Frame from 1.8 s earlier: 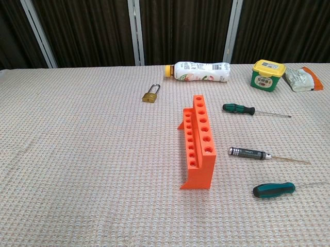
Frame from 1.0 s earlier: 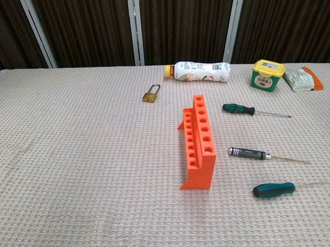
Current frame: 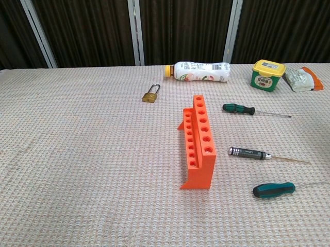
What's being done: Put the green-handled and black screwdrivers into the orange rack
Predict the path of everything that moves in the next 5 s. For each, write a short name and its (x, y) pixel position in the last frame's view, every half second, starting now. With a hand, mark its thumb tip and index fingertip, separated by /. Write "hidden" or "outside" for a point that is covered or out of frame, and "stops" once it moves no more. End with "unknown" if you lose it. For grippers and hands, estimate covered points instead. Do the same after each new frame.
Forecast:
five-fingered robot hand: outside (285, 90)/(266, 72) (261, 93)/(247, 83) (245, 92)/(234, 92) (243, 94)/(233, 98) (242, 104)/(233, 106) (249, 108)/(236, 101) (254, 118)/(240, 106) (250, 123)/(237, 112) (247, 122)/(236, 112) (250, 122)/(241, 113)

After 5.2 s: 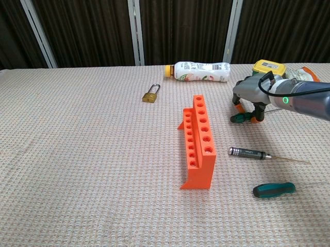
green and black screwdriver: (250, 116) (239, 110) (237, 86) (238, 64) (232, 48) (226, 57) (222, 65) (220, 76) (218, 96) (215, 110) (213, 116)
five-fingered robot hand: (252, 121)/(243, 113) (239, 115)/(232, 104) (235, 89)/(229, 80) (237, 67)/(230, 57) (231, 51)/(225, 41) (226, 60)/(219, 50) (223, 68)/(215, 57) (221, 78)/(214, 67) (220, 97)/(213, 85) (217, 111)/(210, 99) (216, 117)/(204, 103)

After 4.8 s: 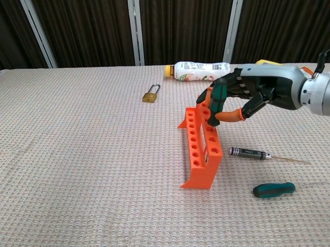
green and black screwdriver: (214, 115) (211, 117) (210, 119) (207, 121) (204, 123) stops
five-fingered robot hand: (217, 116)/(208, 105) (216, 118)/(196, 99) (217, 117)/(197, 99) (214, 117)/(192, 98) (212, 114)/(189, 94) (245, 84)/(225, 67) (280, 117)/(265, 107) (264, 136)/(250, 123) (250, 152)/(238, 137) (248, 157)/(237, 142) (248, 157)/(239, 144)

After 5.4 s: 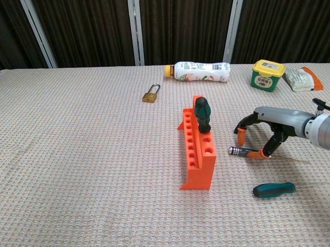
black and silver screwdriver: (260, 154) (256, 147) (265, 139) (271, 133) (272, 134) (272, 136) (269, 128) (256, 104) (238, 67) (219, 51) (210, 59)
five-fingered robot hand: (248, 155)/(241, 145) (249, 152)/(241, 146) (259, 144)/(251, 138) (270, 138)/(259, 130) (274, 140)/(261, 131) (273, 143)/(262, 135) (266, 134)/(259, 126) (254, 105)/(253, 90) (237, 64)/(233, 55) (219, 46)/(214, 39) (209, 55)/(204, 48)

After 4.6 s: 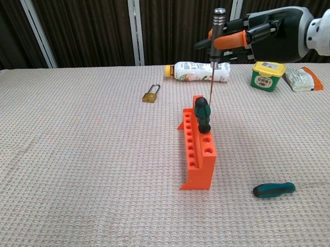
green and black screwdriver: (204, 123) (204, 123) (204, 123) (204, 123) (204, 123) (205, 123) (205, 123) (205, 123) (210, 126) (203, 126) (196, 124)
black and silver screwdriver: (216, 49) (208, 61) (205, 56) (200, 59) (200, 66) (203, 79) (203, 91) (203, 99) (203, 103) (203, 104) (201, 105)
five-fingered robot hand: (216, 44)/(210, 37) (207, 58)/(203, 50) (204, 52)/(200, 44) (199, 55)/(195, 48) (199, 61)/(195, 54) (202, 74)/(197, 67) (202, 87)/(198, 79) (200, 95)/(197, 87) (201, 100)/(197, 91) (200, 100)/(198, 90) (200, 101)/(195, 87)

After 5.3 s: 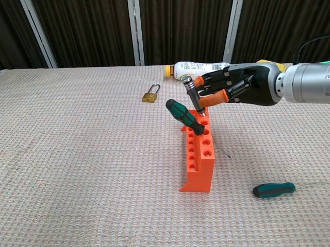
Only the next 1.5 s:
five-fingered robot hand: (201, 102)/(191, 86) (217, 72)/(202, 53) (273, 46)/(255, 29) outside

